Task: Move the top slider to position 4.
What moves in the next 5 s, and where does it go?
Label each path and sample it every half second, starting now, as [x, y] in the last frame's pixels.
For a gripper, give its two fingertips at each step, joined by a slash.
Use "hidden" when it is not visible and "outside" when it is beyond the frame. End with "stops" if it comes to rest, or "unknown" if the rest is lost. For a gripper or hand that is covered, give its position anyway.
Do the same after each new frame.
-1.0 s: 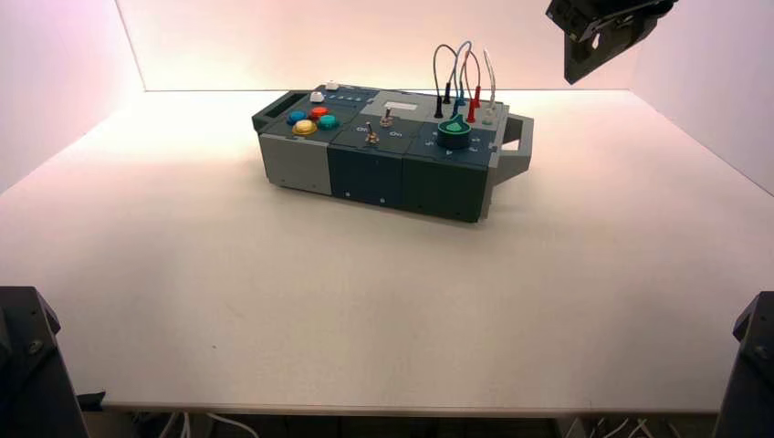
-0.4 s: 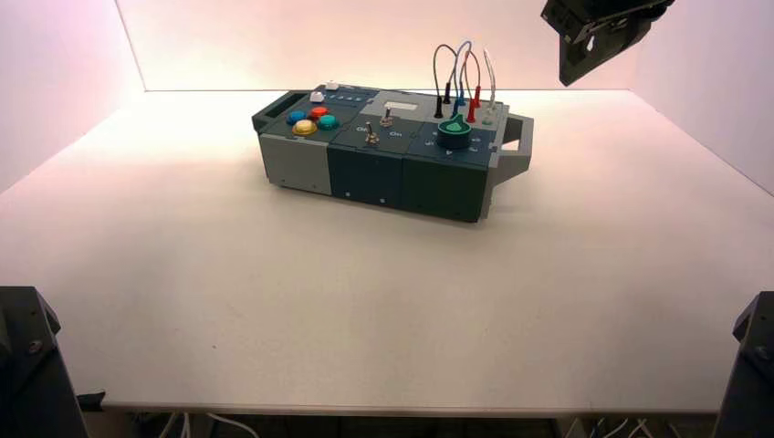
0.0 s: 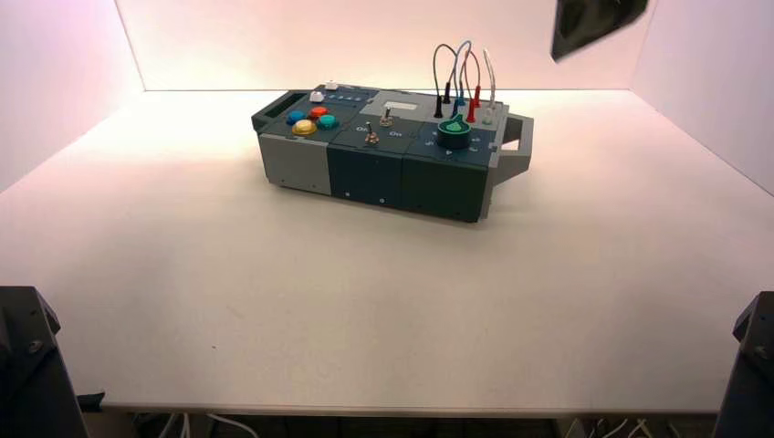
robot's left gripper: outside outside [300, 24]/[300, 24] [312, 32]/[312, 32] [319, 46]/[319, 46] [323, 53]/[323, 53] [326, 63]/[326, 63] [328, 71]/[328, 71] [329, 72]/[329, 72] [332, 73]/[332, 73] [335, 74]/[335, 74]
robot's right gripper: [564, 41]/[564, 41] outside outside [507, 13]/[508, 13] [502, 17]/[502, 17] [500, 23]/[500, 23] stops

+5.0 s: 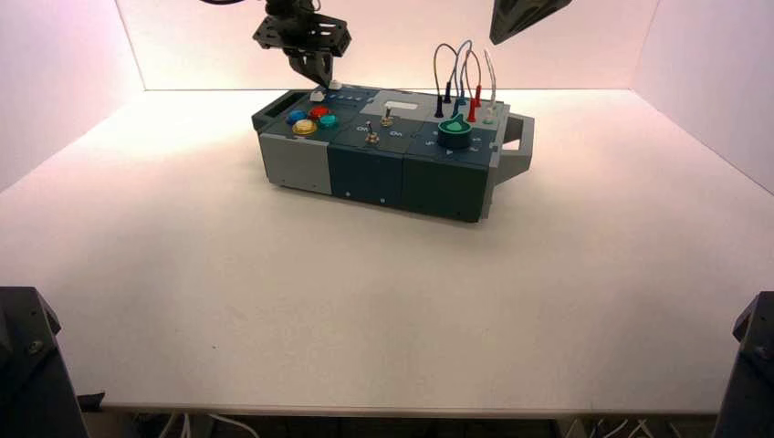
white slider knob: [335, 85] [336, 85] [344, 86] [346, 86] [346, 86] [349, 86] [350, 86] stops
robot's left gripper: [336, 74]/[336, 74] [337, 75]/[337, 75] [343, 74]/[343, 74] [347, 74]/[347, 74] [347, 74]/[347, 74] [350, 73]/[350, 73] [351, 75]/[351, 75] [353, 74]/[353, 74] [353, 74]/[353, 74] [357, 74]/[357, 74] [355, 62]/[355, 62]

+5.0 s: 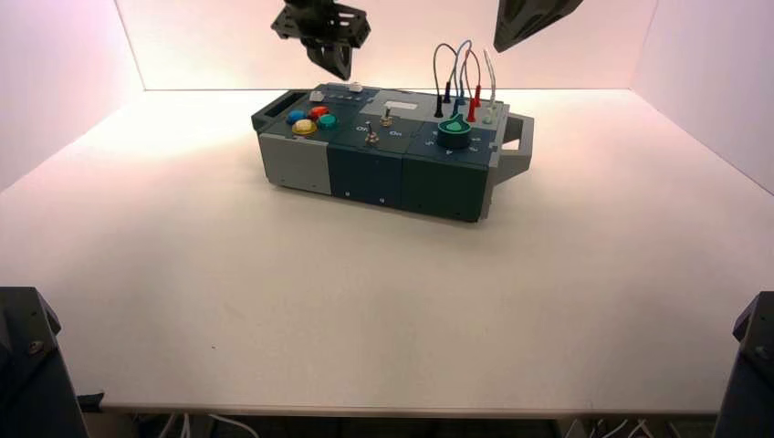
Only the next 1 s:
robot's left gripper: [355, 62]/[355, 62] [355, 42]/[355, 42] [361, 7]/[361, 7]

